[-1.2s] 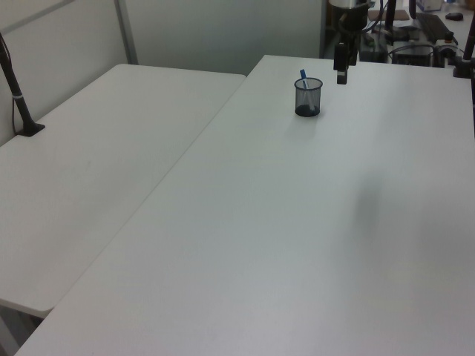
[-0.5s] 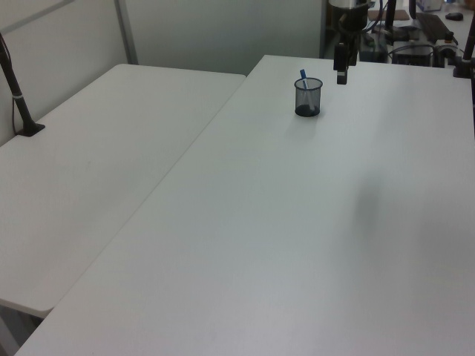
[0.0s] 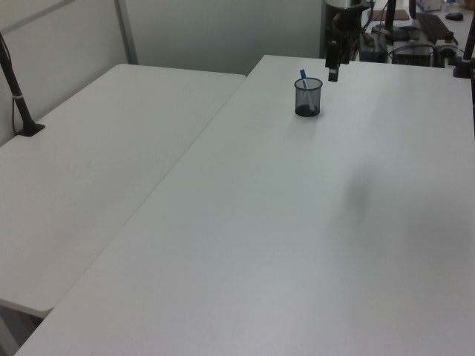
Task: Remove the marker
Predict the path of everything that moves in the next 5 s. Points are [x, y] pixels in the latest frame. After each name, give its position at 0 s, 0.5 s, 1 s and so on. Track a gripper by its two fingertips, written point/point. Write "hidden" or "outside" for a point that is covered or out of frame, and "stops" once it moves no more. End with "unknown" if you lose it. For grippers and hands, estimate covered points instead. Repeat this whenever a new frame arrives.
blue and white marker: [307, 90] [307, 90] [307, 90] [307, 90] [307, 90] [307, 90] [307, 90] [308, 89] [306, 82] [305, 67] [304, 63]
gripper: [344, 64]/[333, 80] [329, 61]/[314, 74] [320, 58]/[303, 69] [313, 60]/[296, 70] [309, 66]/[293, 75] [309, 67]/[296, 74] [304, 72]/[296, 76] [301, 74]/[297, 76] [299, 69]/[296, 71] [297, 44]/[294, 45] [291, 41]/[288, 43]

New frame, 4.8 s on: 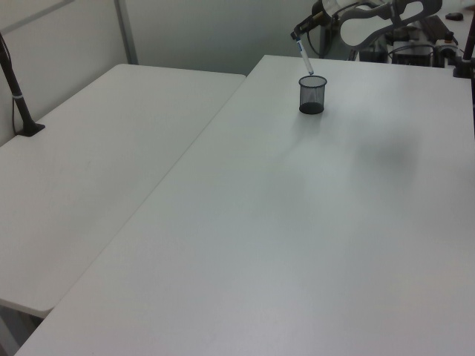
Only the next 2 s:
blue and white marker: [305, 56] [302, 76] [305, 119] [304, 139] [304, 143]
gripper: [296, 36]/[293, 37] [289, 57]/[286, 59] [287, 103]/[285, 105] [287, 121]/[283, 128] [289, 109]/[277, 125]

